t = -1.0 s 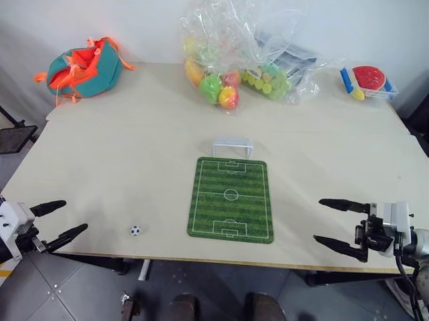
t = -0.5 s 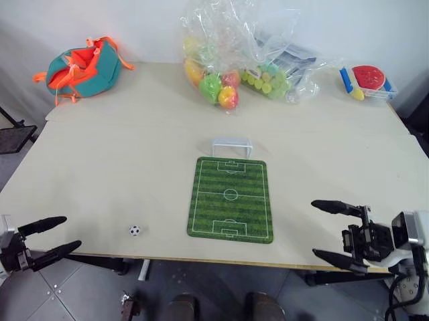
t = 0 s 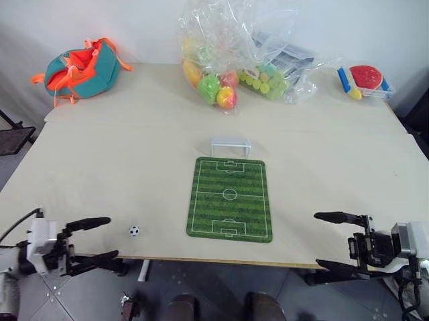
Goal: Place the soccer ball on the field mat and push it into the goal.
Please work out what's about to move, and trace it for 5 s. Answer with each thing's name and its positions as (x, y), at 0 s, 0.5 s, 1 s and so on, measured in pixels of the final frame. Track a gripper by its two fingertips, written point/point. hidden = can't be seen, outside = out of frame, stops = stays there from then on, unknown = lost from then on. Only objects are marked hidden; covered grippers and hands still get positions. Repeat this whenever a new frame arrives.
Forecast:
small soccer ball: (135, 231) (135, 231) (144, 222) (175, 207) (232, 224) (237, 229) (235, 224) (232, 222) stops
left gripper: (111, 219)/(119, 252) (143, 213)/(149, 243) (150, 212)/(155, 229) (181, 201)/(183, 212) (238, 219)/(239, 231) (243, 225)/(244, 236) (242, 217)/(243, 239) (217, 204)/(218, 226) (191, 190)/(193, 213) (191, 226)/(191, 233) (224, 230)/(224, 234)
right gripper: (314, 215)/(316, 261) (308, 219)/(308, 261) (307, 212)/(307, 255) (312, 206)/(311, 249) (323, 213)/(323, 257) (318, 221)/(316, 265) (316, 221)/(314, 265) (313, 218)/(311, 261) (310, 214)/(308, 258) (330, 205)/(325, 243) (328, 213)/(325, 253)

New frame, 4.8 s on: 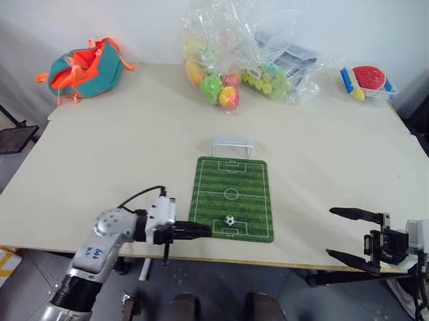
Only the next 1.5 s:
small soccer ball: (230, 220) (230, 220) (223, 180) (217, 148)
left gripper: (212, 229)/(212, 233) (241, 230)/(241, 234) (189, 198)/(190, 202) (132, 179)/(133, 181)
right gripper: (329, 210)/(326, 250) (327, 217)/(324, 258) (331, 203)/(320, 237) (334, 191)/(316, 219)

